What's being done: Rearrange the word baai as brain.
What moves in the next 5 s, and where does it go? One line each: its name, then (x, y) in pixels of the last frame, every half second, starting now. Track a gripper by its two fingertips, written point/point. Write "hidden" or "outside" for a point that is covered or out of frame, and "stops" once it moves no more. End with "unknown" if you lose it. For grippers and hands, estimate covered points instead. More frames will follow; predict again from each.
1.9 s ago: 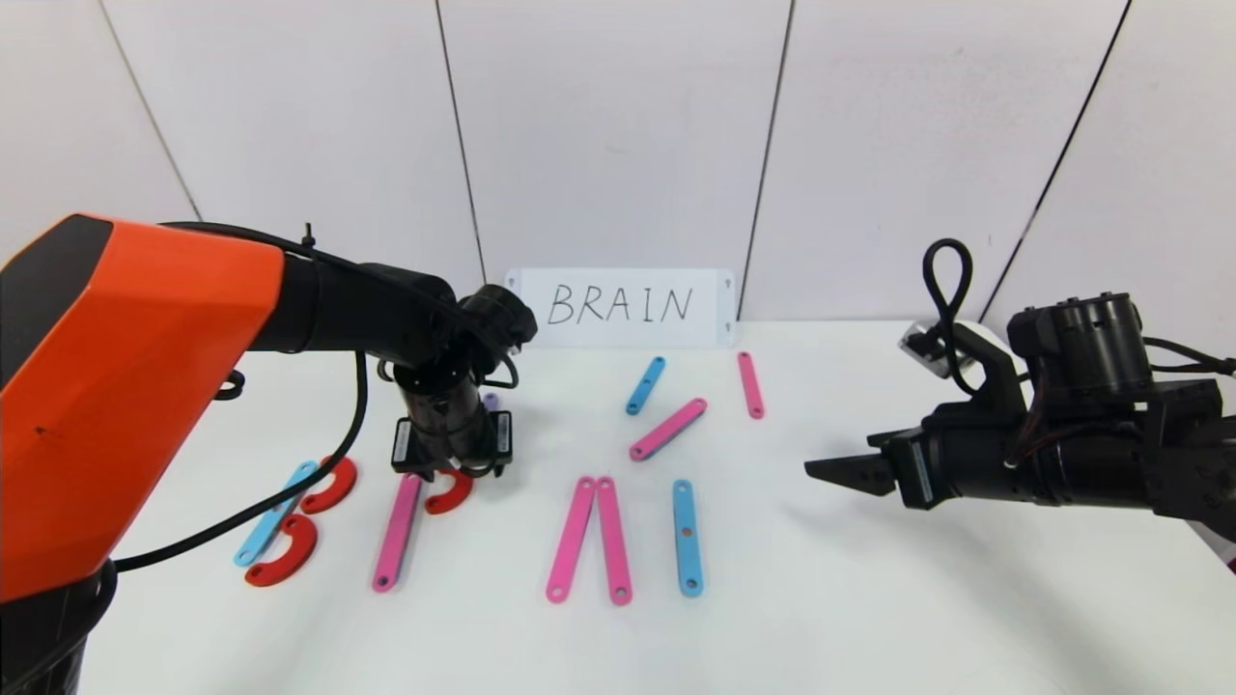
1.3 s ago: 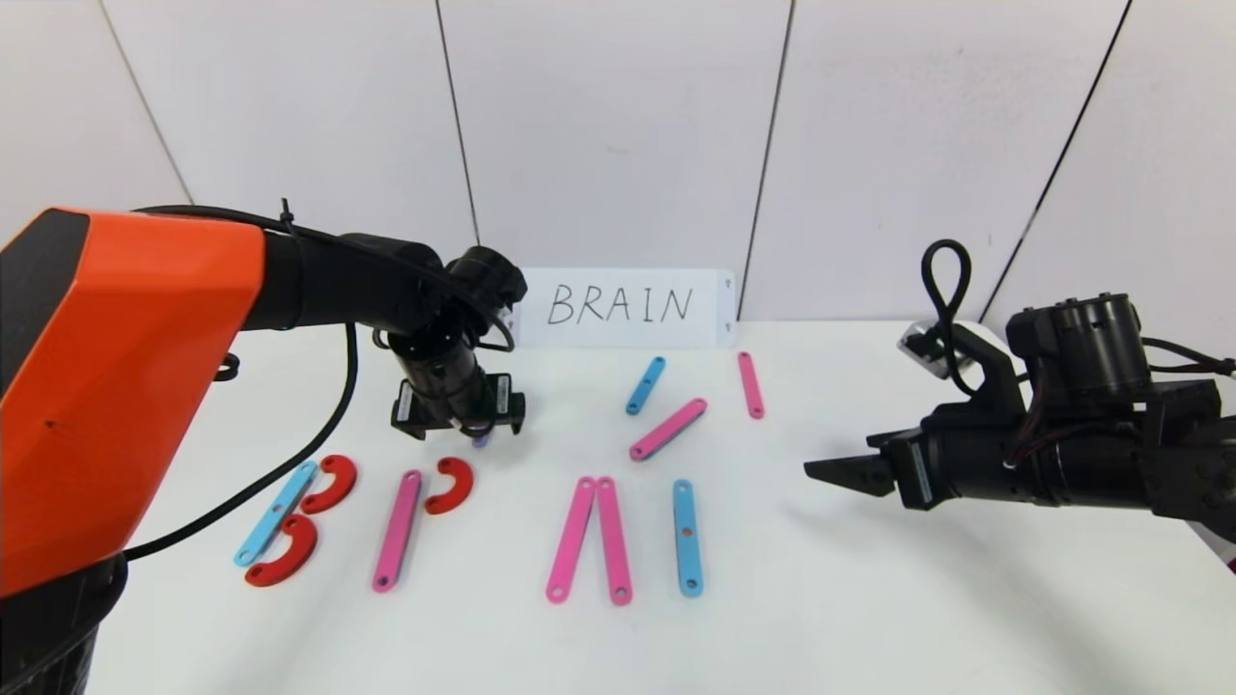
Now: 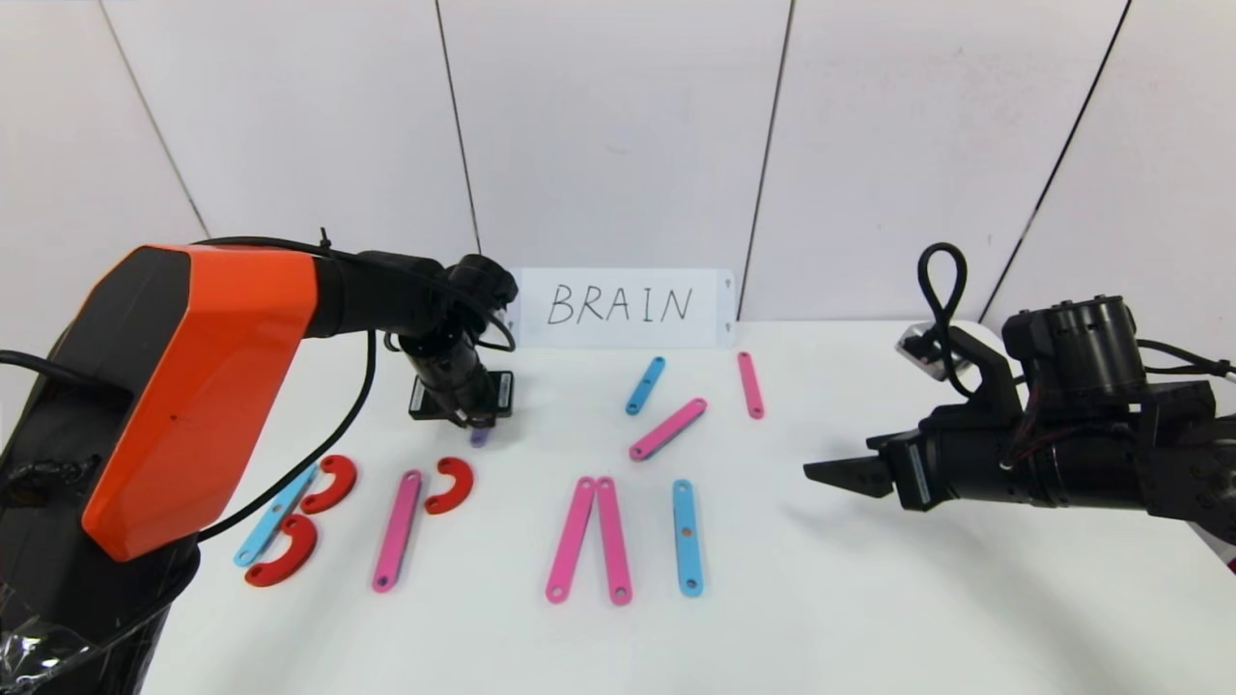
short purple strip: (485, 421) (483, 421) (465, 404) (435, 438) (433, 486) (437, 532) (438, 550) stops
robot's left gripper: (467, 421)/(489, 420) (473, 421)/(483, 421) (458, 404)/(469, 403) (425, 438)/(438, 435) (424, 504)/(438, 497) (432, 536)/(446, 530) (432, 553)/(445, 547) (430, 559)/(443, 553) (419, 560)/(464, 539) (399, 554)/(496, 508) (382, 495)/(477, 461)

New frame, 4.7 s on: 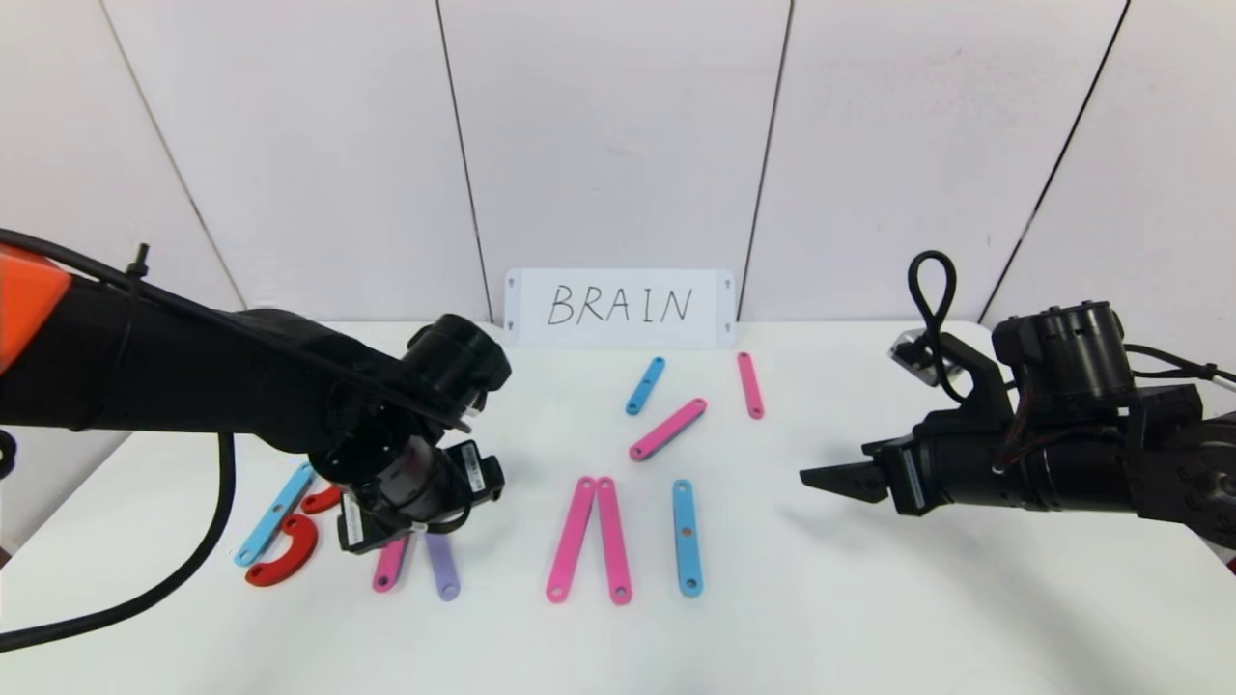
long pink strip: (668, 429) (668, 429) (668, 429) (668, 429) (668, 429) (668, 429) (668, 429) (668, 429) (671, 430) (679, 429) (695, 421)
robot's left gripper: (387, 534)/(486, 493) (378, 452)/(465, 428) (356, 374)/(428, 371) (317, 307)/(389, 300) (297, 289)/(371, 285) (304, 294)/(377, 292) stops
robot's right gripper: (809, 487)/(866, 462) (809, 488)/(866, 463) (809, 474)/(866, 449) (791, 446)/(856, 424) (718, 389)/(798, 382) (671, 392)/(749, 391) (646, 418)/(720, 415) (638, 435)/(711, 429) (658, 435)/(690, 433) (670, 432)/(681, 431) (685, 422)/(696, 422)

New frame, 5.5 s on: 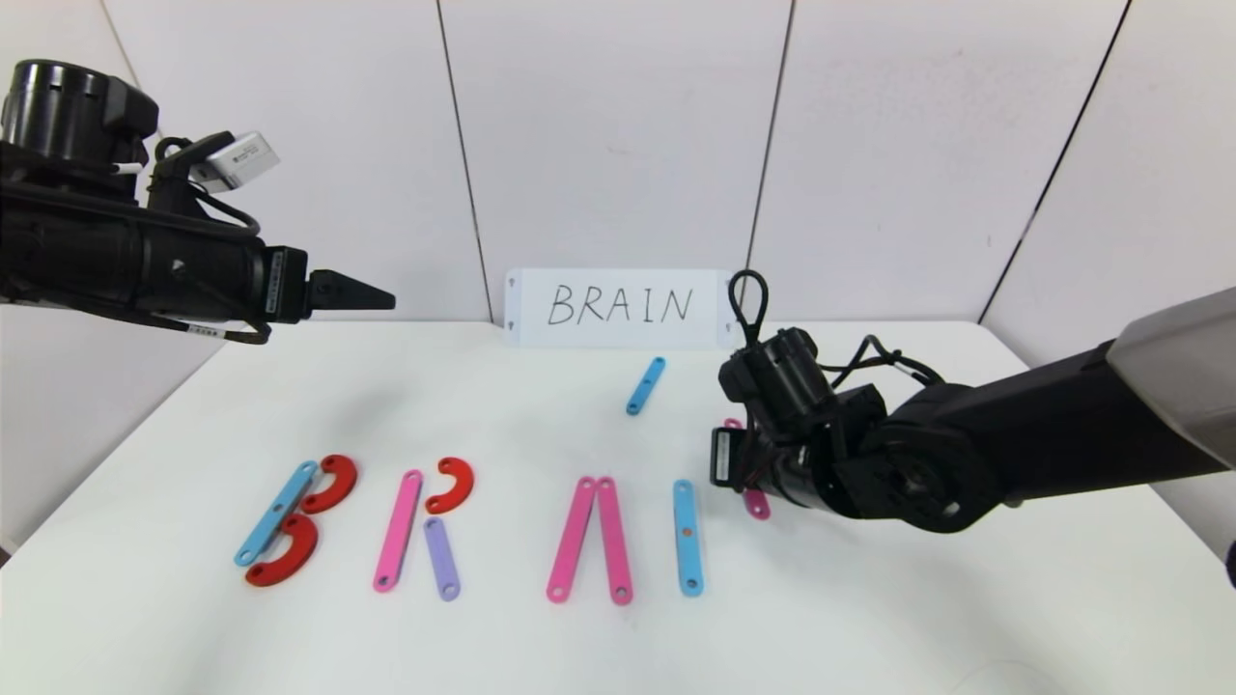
long pink strip: (745, 469) (767, 505) (770, 513) stops
robot's right gripper: (734, 467)/(747, 468) (754, 503)/(768, 504) (758, 512)/(772, 513) (748, 511)/(782, 512) (713, 483)/(799, 489) (670, 395)/(753, 391) (636, 373)/(710, 367) (623, 381)/(692, 375) (622, 390)/(684, 384) (643, 392)/(660, 391) (647, 393)/(656, 392)

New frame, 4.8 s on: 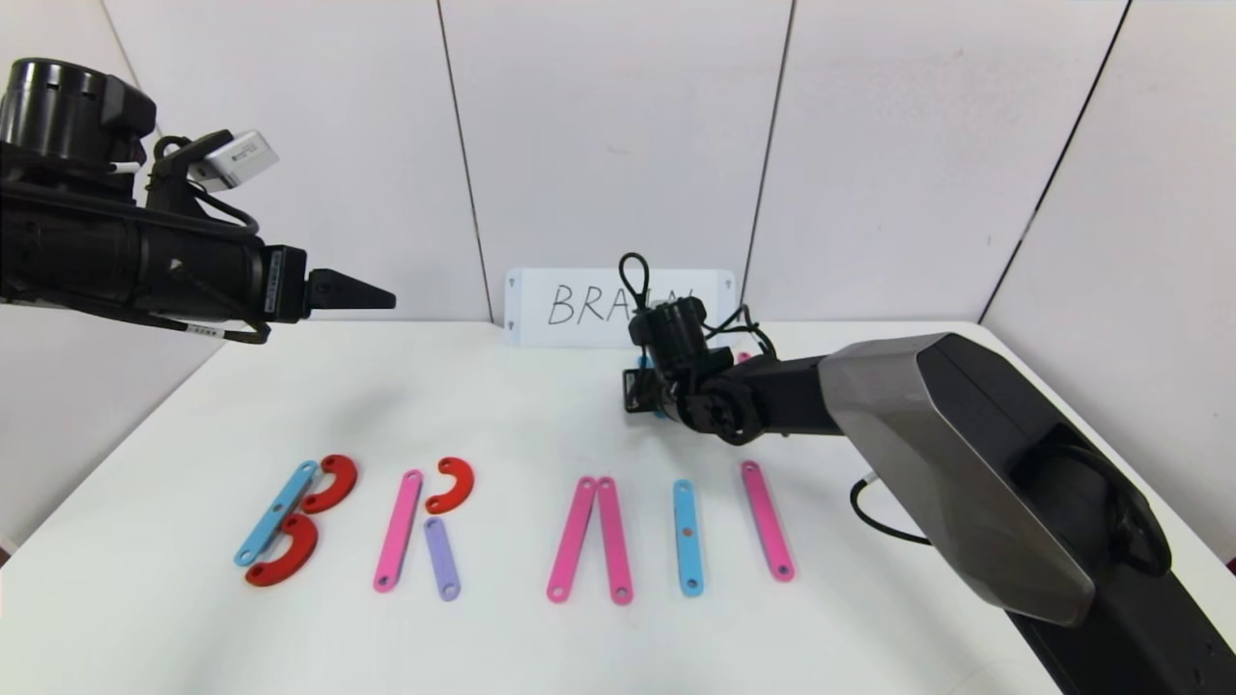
long blue strip: (653, 386) (655, 383) (684, 389) (717, 406) (752, 442) (788, 478) (809, 501) stops
robot's right gripper: (647, 392)/(656, 392) (648, 389)/(657, 388) (658, 377)/(668, 377) (731, 419)/(742, 416) (822, 501)/(832, 497) (817, 512)/(825, 508) (804, 508)/(813, 504) (803, 508)/(813, 503) (788, 510)/(832, 491) (766, 435)/(832, 415) (730, 391)/(793, 380)

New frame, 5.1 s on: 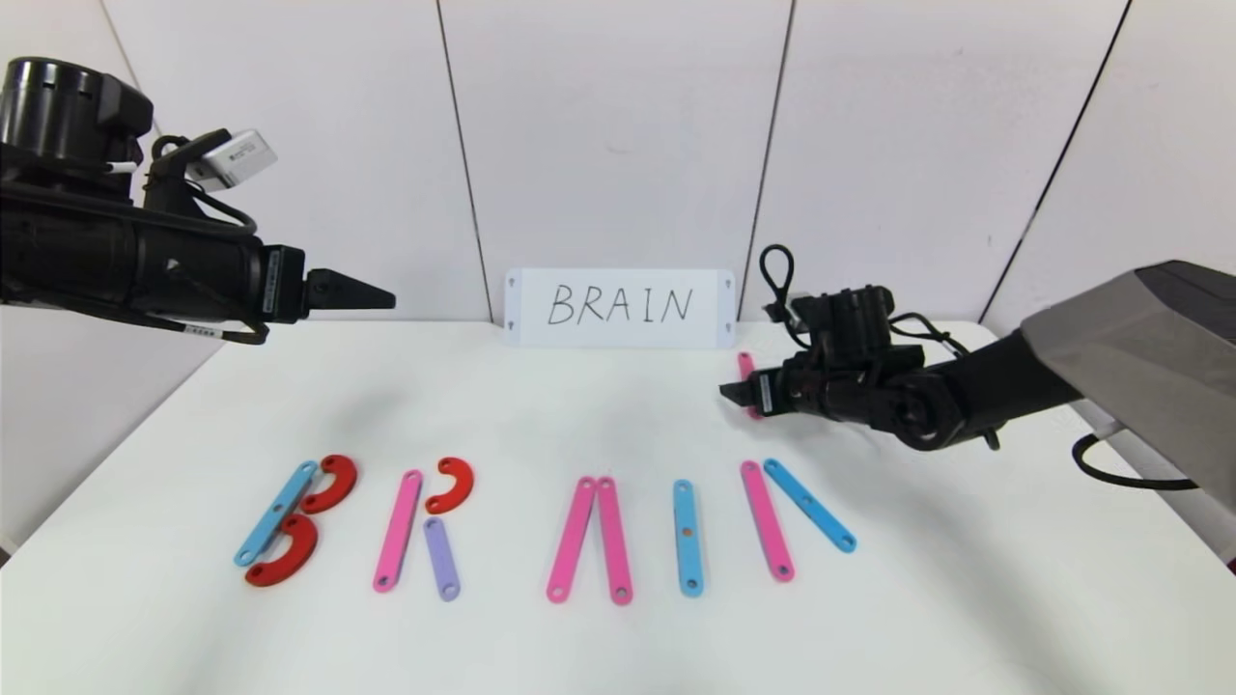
long pink strip: (749, 384) (749, 384) (745, 384) (765, 397) (805, 424) (829, 459) (837, 477) (841, 490) stops
robot's right gripper: (726, 396)/(788, 385) (730, 402)/(773, 394) (747, 401)/(755, 399) (762, 410)/(771, 409) (806, 439)/(816, 439) (826, 476)/(837, 477) (838, 502)/(850, 502) (839, 506)/(855, 507) (817, 497)/(886, 502) (795, 444)/(878, 447) (809, 406)/(892, 403)

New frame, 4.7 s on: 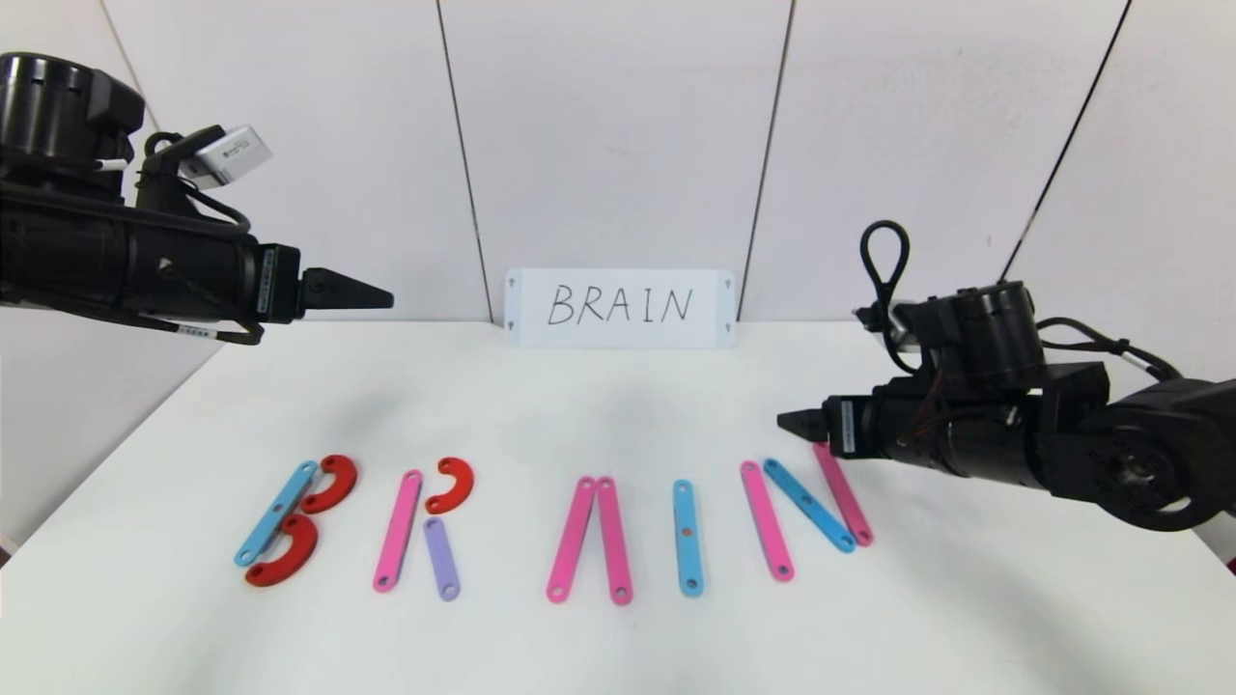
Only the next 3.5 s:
robot's left gripper: (308, 299)/(379, 299) (263, 334)/(339, 347) (144, 456)/(231, 503) outside/(77, 681) outside outside outside outside
robot's right gripper: (787, 425)/(867, 423) (850, 404)/(939, 399) (983, 440)/(1079, 427) (1228, 547)/outside outside outside outside outside

